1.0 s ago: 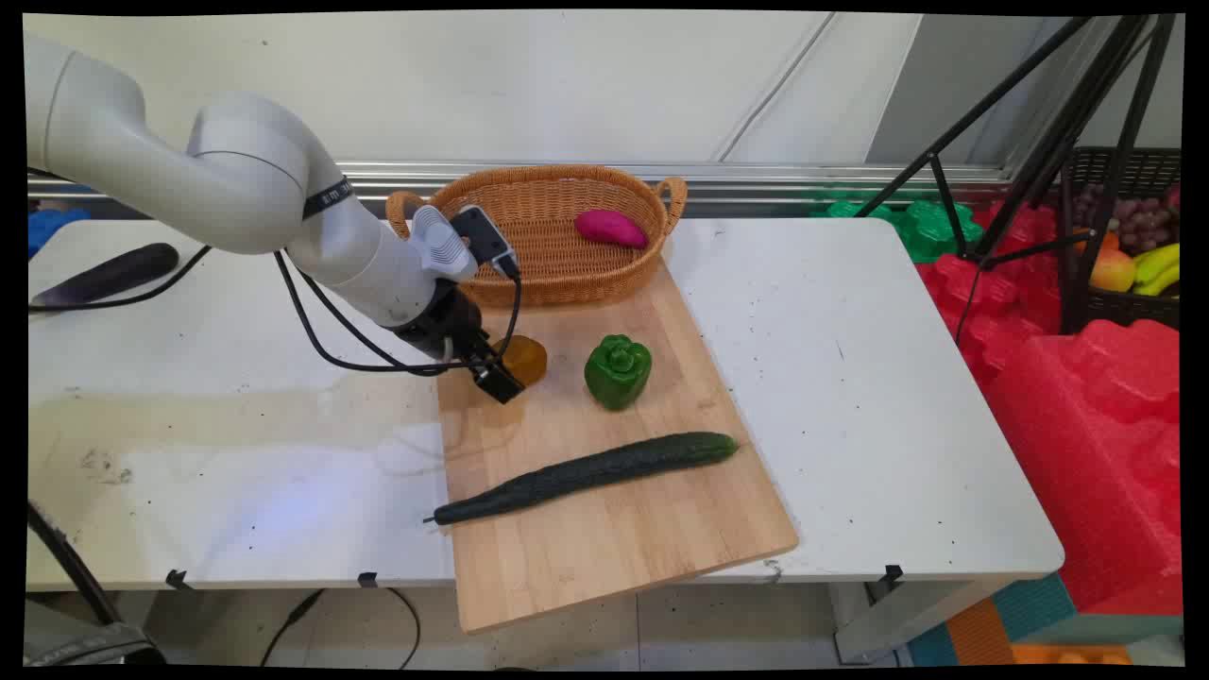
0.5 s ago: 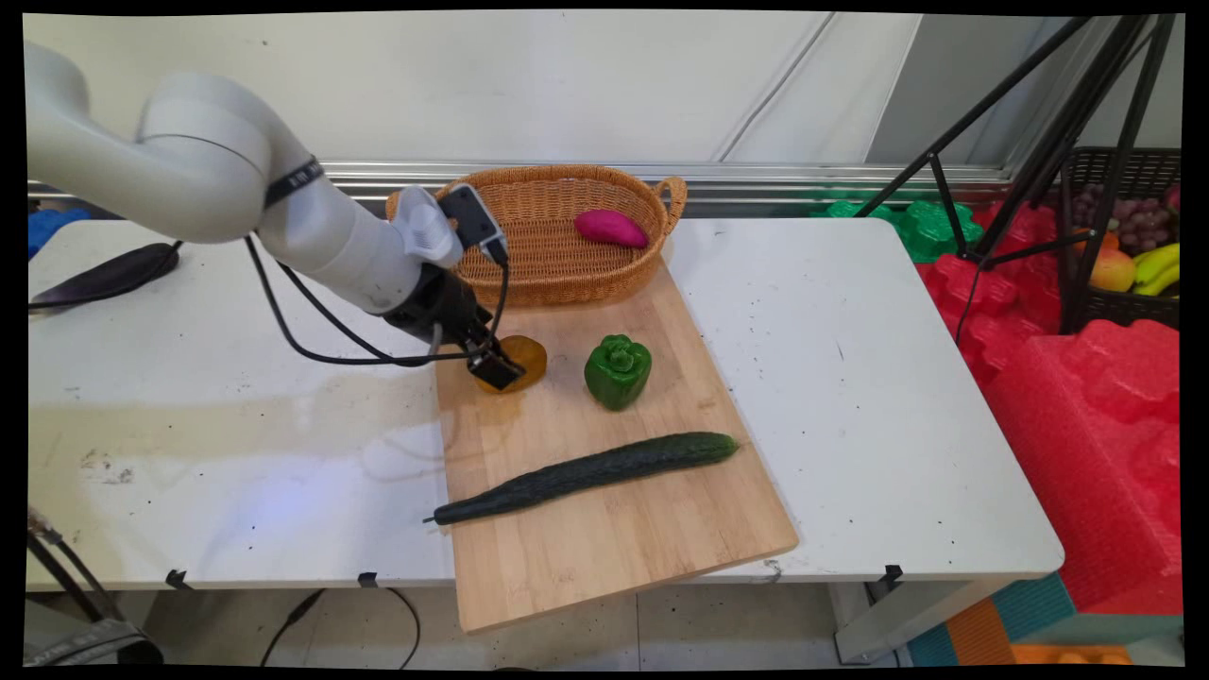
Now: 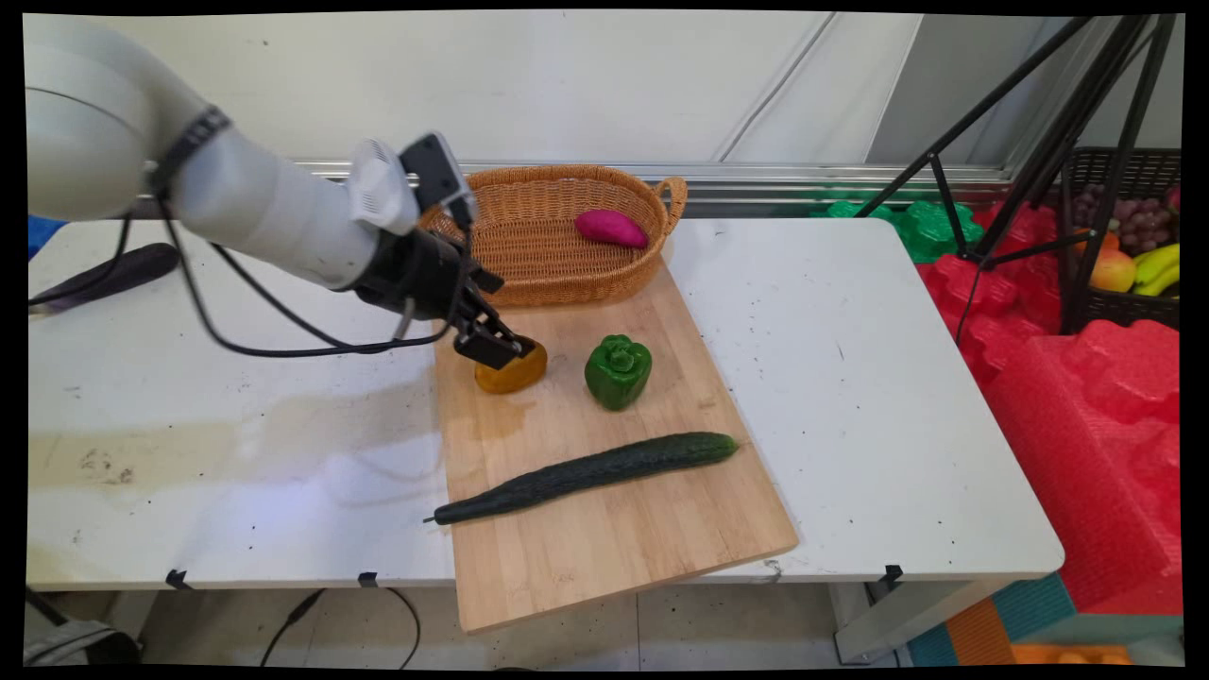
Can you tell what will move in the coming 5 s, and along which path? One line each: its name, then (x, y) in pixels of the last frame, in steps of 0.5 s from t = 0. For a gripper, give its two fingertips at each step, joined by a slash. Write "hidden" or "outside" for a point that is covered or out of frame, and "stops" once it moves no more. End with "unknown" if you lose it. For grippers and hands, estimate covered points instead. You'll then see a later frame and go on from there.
long green cucumber: (587, 472) (587, 472) (587, 472) (587, 472) (587, 472) (587, 472) (587, 472) (587, 472) (588, 470) (596, 463) (608, 410)
black two-finger gripper: (529, 349)/(501, 285) (516, 372)/(492, 293) (489, 419)/(472, 327) (511, 438)/(488, 344) (549, 460)/(523, 370) (570, 481)/(549, 397) (592, 504)/(571, 434) (610, 514)/(588, 455) (605, 492)/(592, 458) (613, 480)/(600, 450) (632, 425)/(619, 393)

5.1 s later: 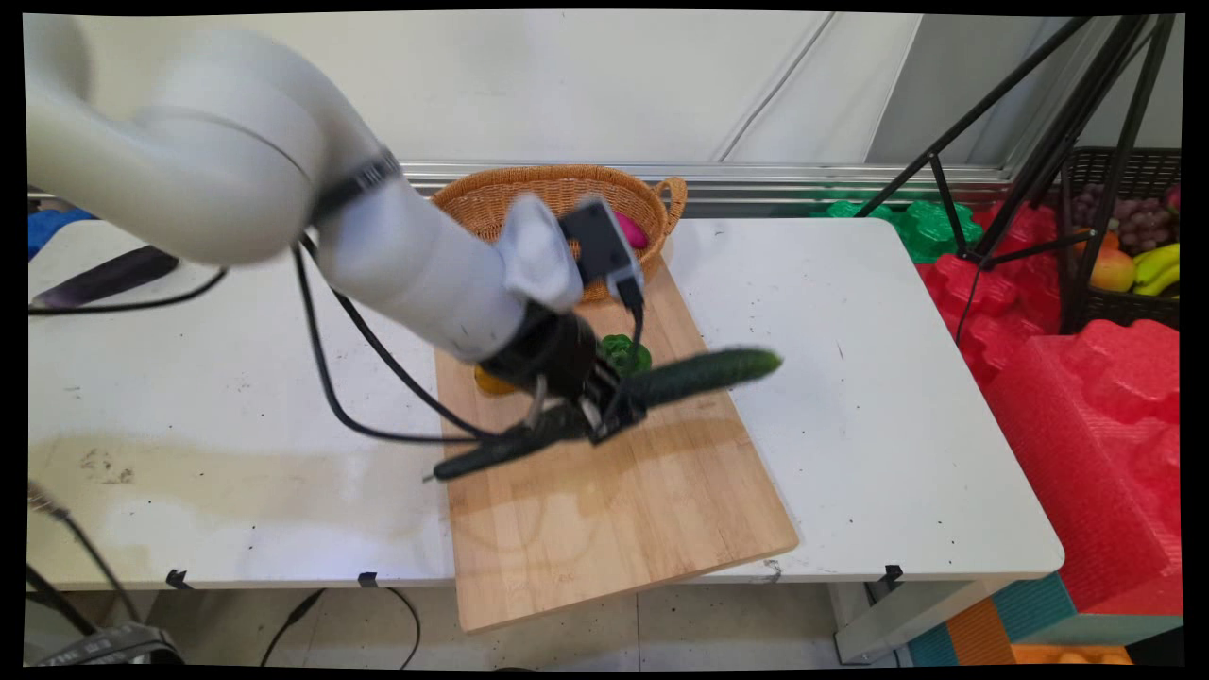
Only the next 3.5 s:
long green cucumber: (610, 402) (621, 275) (608, 138) (579, 34) (550, 37) (551, 95) (555, 150) (554, 177)
black two-finger gripper: (635, 417)/(622, 385) (647, 288)/(630, 256) (636, 152)/(618, 121) (603, 48)/(586, 21) (573, 50)/(557, 23) (566, 108)/(552, 81) (568, 163)/(556, 138) (567, 188)/(556, 164)

